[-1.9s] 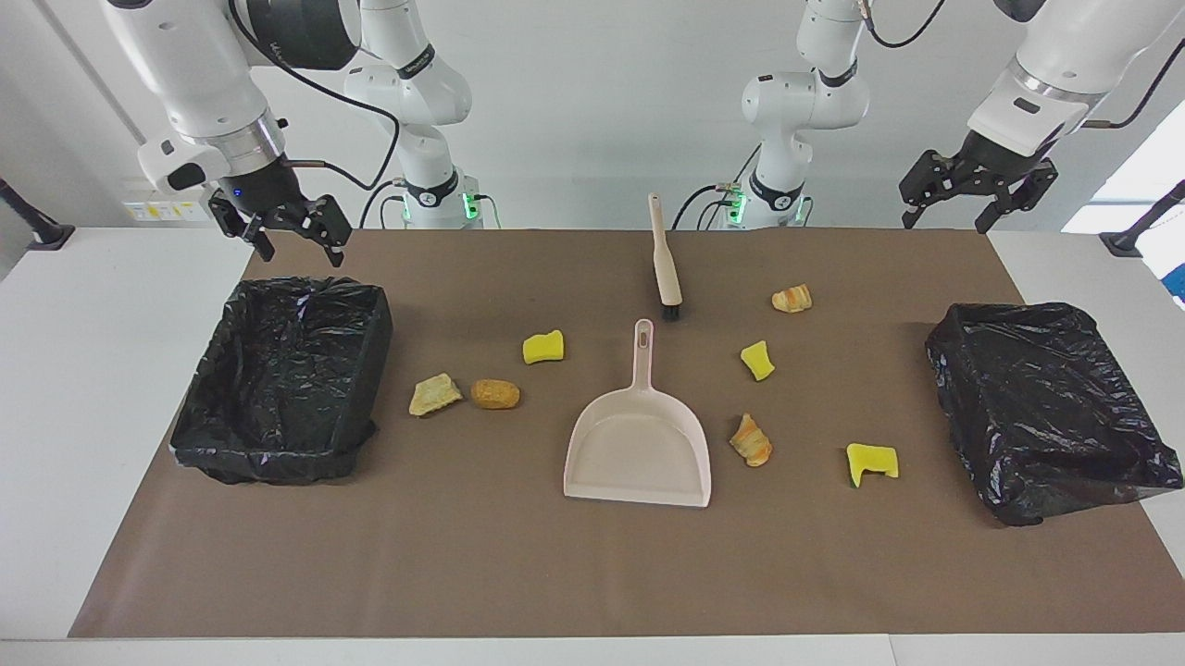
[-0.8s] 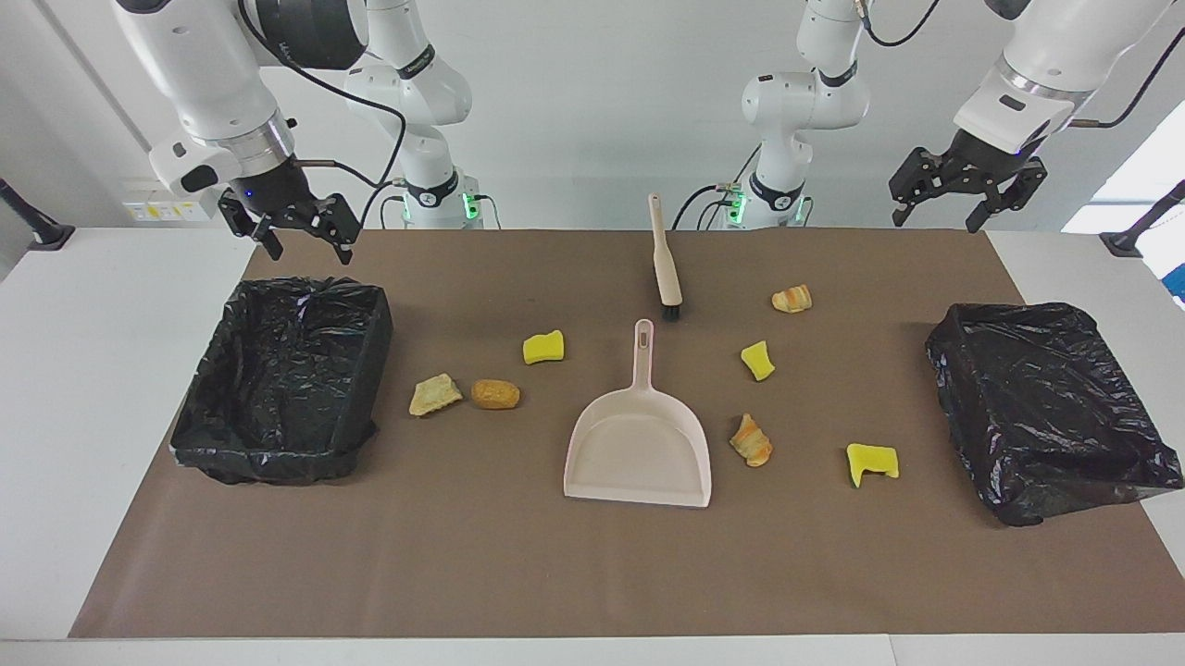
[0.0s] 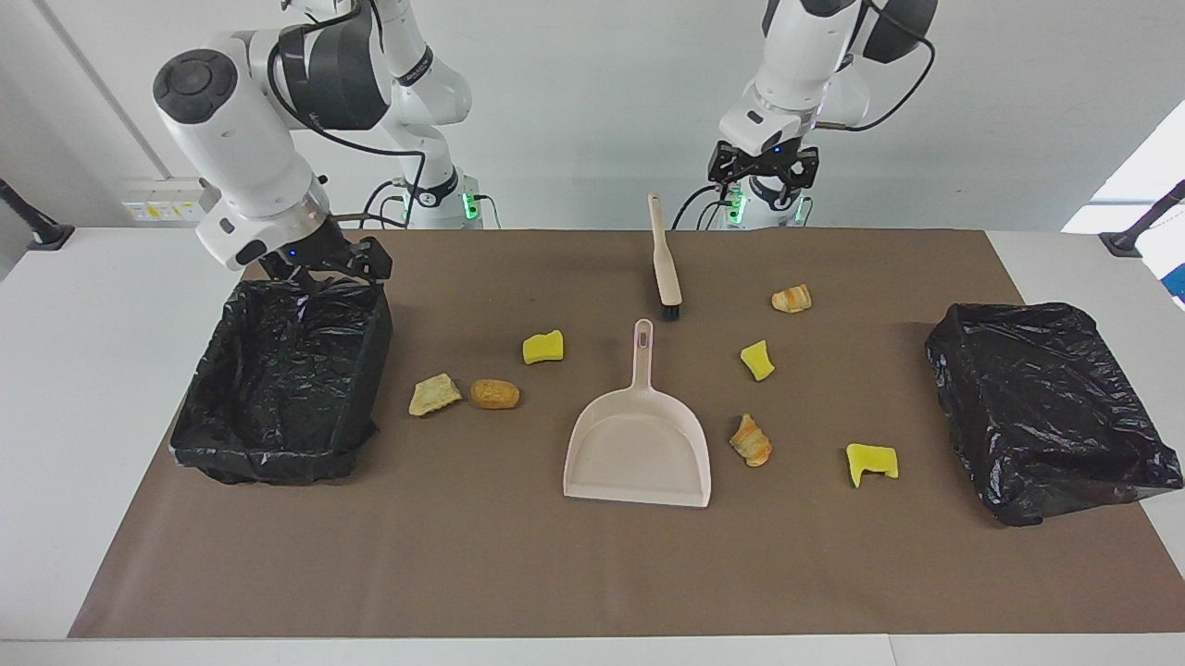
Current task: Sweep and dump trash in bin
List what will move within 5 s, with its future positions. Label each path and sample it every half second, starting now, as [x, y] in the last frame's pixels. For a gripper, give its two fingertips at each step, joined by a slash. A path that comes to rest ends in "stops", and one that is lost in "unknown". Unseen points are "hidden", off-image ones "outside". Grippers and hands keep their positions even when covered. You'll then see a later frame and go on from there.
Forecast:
beige hand brush: [665, 263] [665, 263] [665, 263] [664, 264] [679, 268] [729, 272] [789, 262] [806, 268] [804, 304] [832, 351] [895, 399]
small bread roll piece: [791, 298] [791, 298] [791, 298] [791, 298] [791, 298] [791, 298] [791, 298] [791, 298] [778, 316] [768, 330] [768, 331]
robot's left gripper: [726, 196]/[781, 200] [664, 207]/[712, 208] [643, 224]/[685, 225] [646, 229]/[677, 230] [651, 235]/[663, 235] [710, 229]/[723, 226] [755, 229]/[765, 222] [766, 245]/[773, 235] [753, 287]/[760, 278] [779, 323]/[787, 314] [852, 356]/[864, 351]
robot's right gripper: [316, 290]/[378, 289] [355, 332]/[415, 327] [422, 350]/[481, 348] [455, 362]/[512, 361] [459, 362]/[516, 361] [504, 365]/[559, 368] [582, 359]/[634, 368] [614, 366]/[665, 374] [620, 362]/[662, 368] [636, 364]/[653, 365] [625, 363]/[643, 363]

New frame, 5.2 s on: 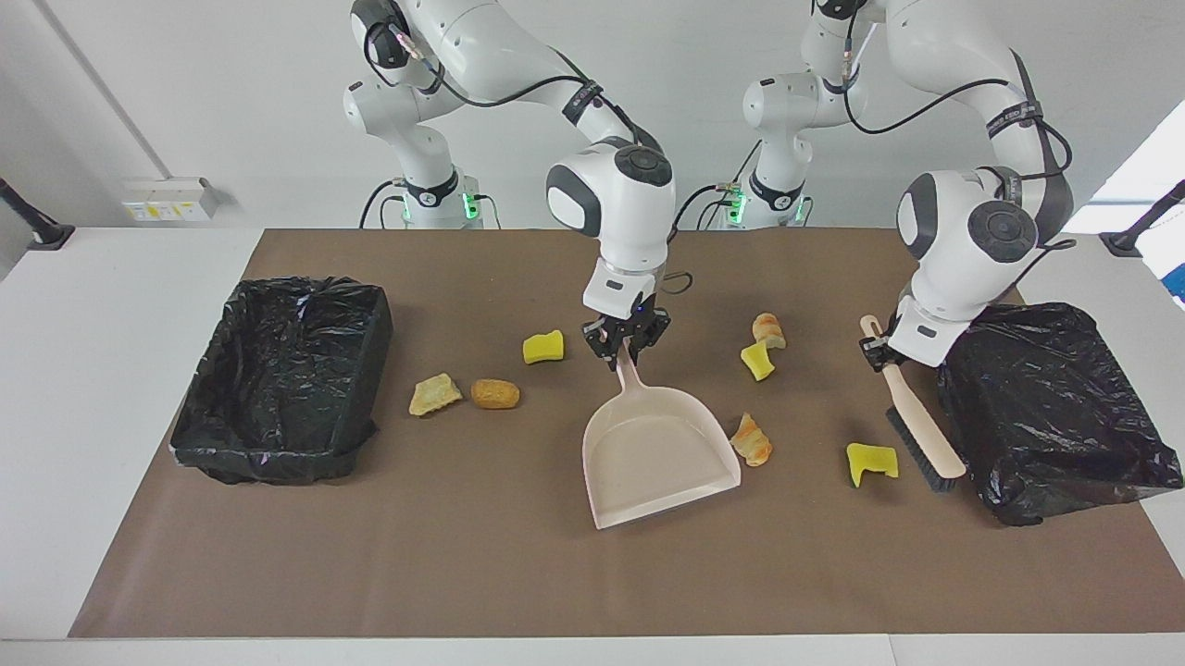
beige dustpan: [654, 444] [646, 430] [639, 401] [641, 391] stops
beige hand brush: [916, 416] [925, 450] [918, 451] [879, 421] [838, 377] [828, 363] [834, 398] [813, 444] [802, 439] [803, 405] [822, 362]
notched yellow sponge piece: [872, 461] [872, 461] [871, 460] [833, 429] [797, 381] [780, 379] [785, 388] stops
golden croissant piece: [750, 440] [750, 440] [750, 440] [750, 440] [750, 440] [750, 440] [750, 440] [750, 440] [750, 435] [751, 410] [752, 403]
robot's left gripper: [880, 368]/[894, 365] [920, 398]/[937, 401] [938, 408]/[953, 416] [915, 381]/[927, 391] [874, 328]/[886, 338] [857, 316]/[870, 324] [865, 354]/[879, 363] [849, 421]/[860, 433] [855, 430]/[860, 443] [856, 402]/[860, 415] [871, 351]/[877, 363]
robot's right gripper: [613, 368]/[630, 364] [579, 373]/[592, 363] [565, 378]/[570, 363] [569, 376]/[572, 361] [574, 388]/[575, 373] stops

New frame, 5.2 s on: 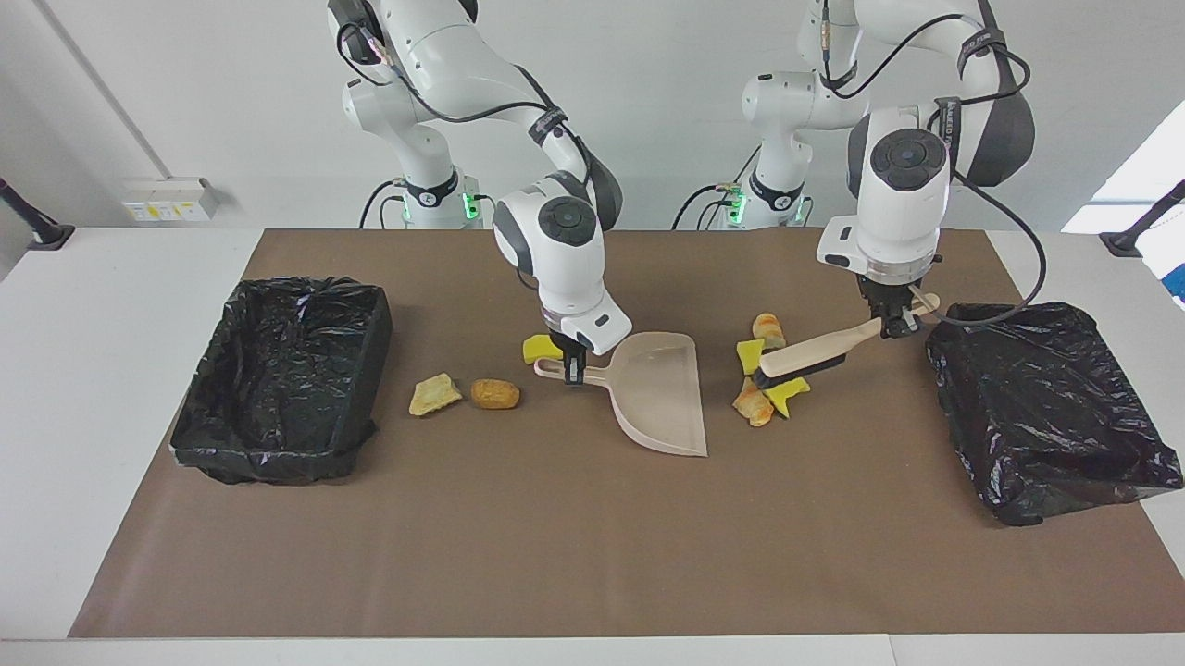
beige dustpan: [646, 388] [665, 368] stops
beige hand brush: [831, 346] [837, 341] [853, 348] [834, 378] [784, 362] [733, 345] [750, 330] [780, 310] [785, 304] [762, 313] [721, 327]
small yellow sponge piece: [750, 355] [750, 355] [750, 355] [750, 355] [730, 340] [710, 324] [710, 324] [711, 324] [711, 324] [707, 323] [684, 325]
notched yellow sponge piece: [785, 388] [785, 388] [785, 388] [785, 388] [743, 369] [699, 348] [696, 348] [696, 348] [696, 348] [696, 348] [688, 355]
small bread roll piece: [768, 331] [768, 331] [768, 331] [768, 331] [768, 331] [768, 331] hidden [768, 331] [765, 334] [751, 342] [728, 347]
golden croissant piece: [752, 403] [752, 403] [752, 403] [752, 403] [721, 395] [690, 387] stops
robot's left gripper: [881, 322]/[890, 334] [869, 294]/[882, 302] [852, 297]/[867, 299] [826, 332]/[840, 333] [783, 321]/[796, 324] [737, 296]/[750, 299] [727, 285]/[740, 282] [746, 265]/[758, 259] [762, 264]/[772, 258] [732, 278]/[743, 274] [687, 289]/[699, 286]
robot's right gripper: [577, 386]/[577, 371] [599, 367]/[598, 353] stops

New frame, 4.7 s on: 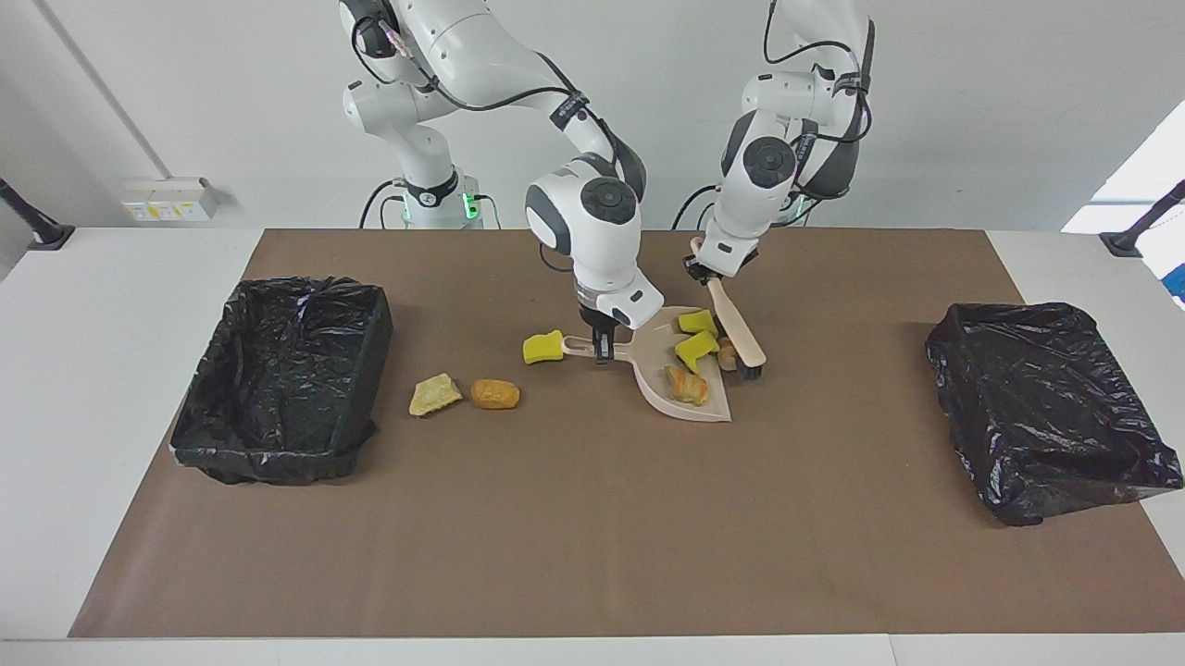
beige dustpan: [670, 361] [668, 361] [667, 361] [667, 361] [667, 361] [667, 361] [663, 362] [638, 368] [546, 373] [412, 366] [287, 352]
beige hand brush: [733, 320] [716, 331] [753, 331] [782, 333] [775, 335] [724, 333] [718, 327] [719, 302] [703, 268] [678, 254] [668, 253]
small yellow sponge piece: [698, 322] [676, 327] [681, 327] [681, 327] [681, 327] [658, 337] [651, 339] [628, 342] [540, 342] [412, 333] [297, 319]
notched yellow sponge piece: [696, 348] [683, 359] [685, 361] [685, 361] [685, 361] [671, 362] [665, 364] [638, 369] [548, 371] [414, 364] [296, 352]
small bread roll piece: [729, 352] [729, 345] [739, 349] [741, 350] [741, 350] [697, 353] [685, 356] [662, 364] [576, 366] [450, 357] [335, 348]
golden croissant piece: [687, 385] [685, 392] [683, 392] [683, 392] [683, 392] [680, 394] [677, 395] [652, 403] [560, 410] [424, 404] [303, 395]
robot's left gripper: [701, 283]/[713, 280] [688, 288]/[700, 285] [729, 285]/[742, 283] [757, 290]/[770, 287] [755, 291]/[768, 289] [703, 289]/[715, 288] [691, 290]/[704, 289] [705, 256]/[718, 255] [677, 219]/[690, 218] [652, 215]/[663, 215] [656, 220]/[667, 219]
robot's right gripper: [602, 362]/[601, 348] [600, 363]/[599, 349] [598, 364]/[597, 350] [598, 364]/[597, 350] [597, 364]/[596, 350] [597, 364]/[596, 350] [596, 364]/[595, 350] [571, 371]/[571, 357] [469, 376]/[471, 360] [317, 372]/[323, 355] [185, 341]/[194, 324]

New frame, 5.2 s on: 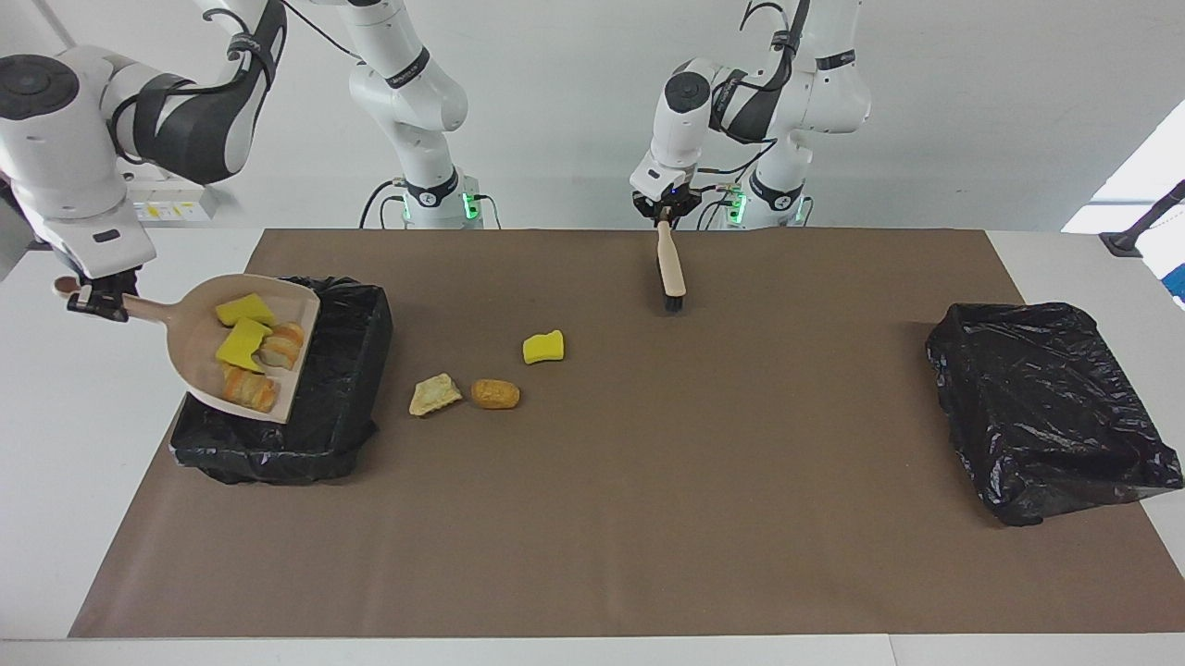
beige dustpan: [228, 342] [211, 314] [210, 313] [266, 341] [355, 385] [476, 422] [584, 438] [637, 441] [657, 440] stops
small yellow sponge piece: [244, 311] [275, 298] [287, 347] hidden [281, 368] stops
notched yellow sponge piece: [243, 344] [294, 334] [326, 332] hidden [324, 329] stops
small bread roll piece: [281, 344] [325, 325] [357, 321] hidden hidden [357, 322] stops
golden croissant piece: [248, 388] [305, 376] [343, 377] stops
robot's left gripper: [655, 224]/[667, 224] [655, 229]/[667, 228] [644, 240]/[662, 241] [669, 241]/[718, 244] [766, 279]/[824, 281] [871, 236]/[938, 237] [890, 233]/[958, 236] stops
robot's right gripper: [122, 319]/[131, 302] [116, 281]/[123, 262] [94, 271]/[103, 252] [151, 285]/[166, 270] [291, 311]/[309, 300] [434, 338]/[453, 332] [565, 360]/[582, 355] [628, 369]/[645, 368] [635, 371]/[663, 371] [639, 329]/[690, 327] [657, 262]/[703, 260]

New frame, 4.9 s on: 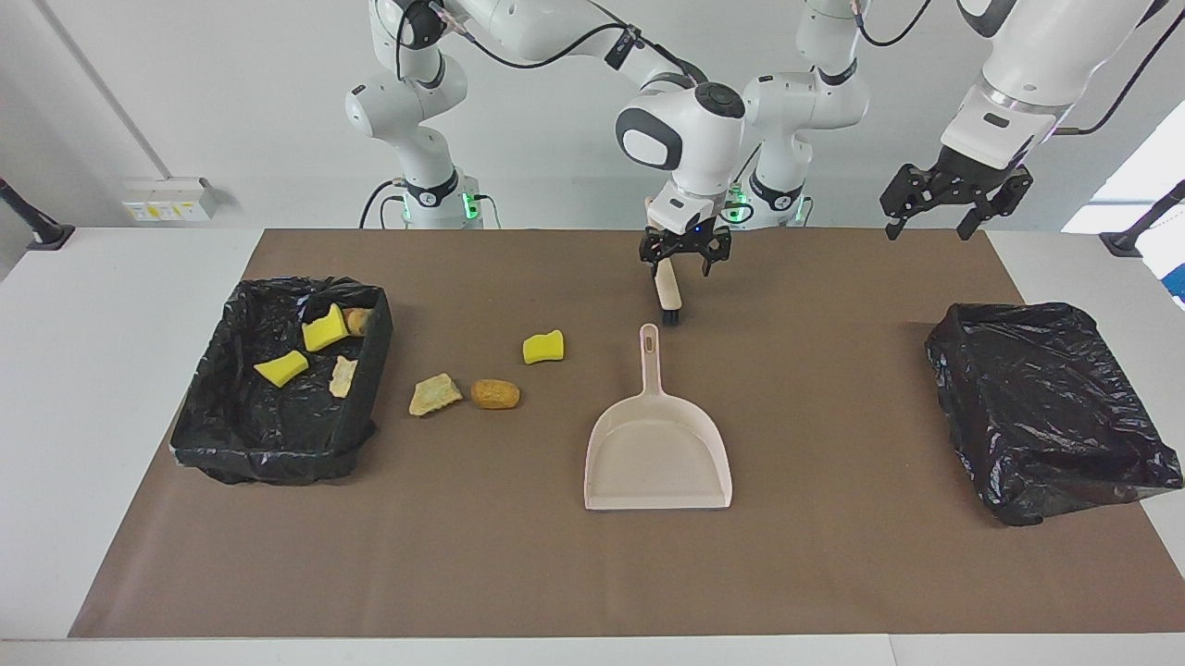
beige dustpan: [657, 440] [657, 440] [657, 440] [657, 440] [657, 440] [657, 446] [667, 443] [698, 414] [686, 366] [669, 335] [663, 314]
beige hand brush: [663, 266] [663, 266] [663, 266] [663, 266] [662, 266] [657, 267] [629, 273] [568, 285] [475, 340] [422, 365] [418, 374]
robot's left gripper: [895, 235]/[962, 234] [846, 260]/[913, 265] [714, 320]/[774, 328] [636, 363]/[688, 369] [627, 368]/[677, 373] [641, 377]/[664, 379] [671, 385]/[688, 389] [744, 354]/[757, 365] [739, 323]/[747, 336] [717, 291]/[723, 304] [710, 273]/[718, 283]
robot's right gripper: [656, 275]/[703, 274] [647, 242]/[690, 239] [634, 230]/[676, 228] [637, 232]/[672, 230] [646, 234]/[664, 233] [652, 235]/[664, 234] [629, 236]/[641, 237] [564, 244]/[577, 245] [464, 295]/[478, 293] [388, 320]/[403, 319] [417, 326]/[431, 324]

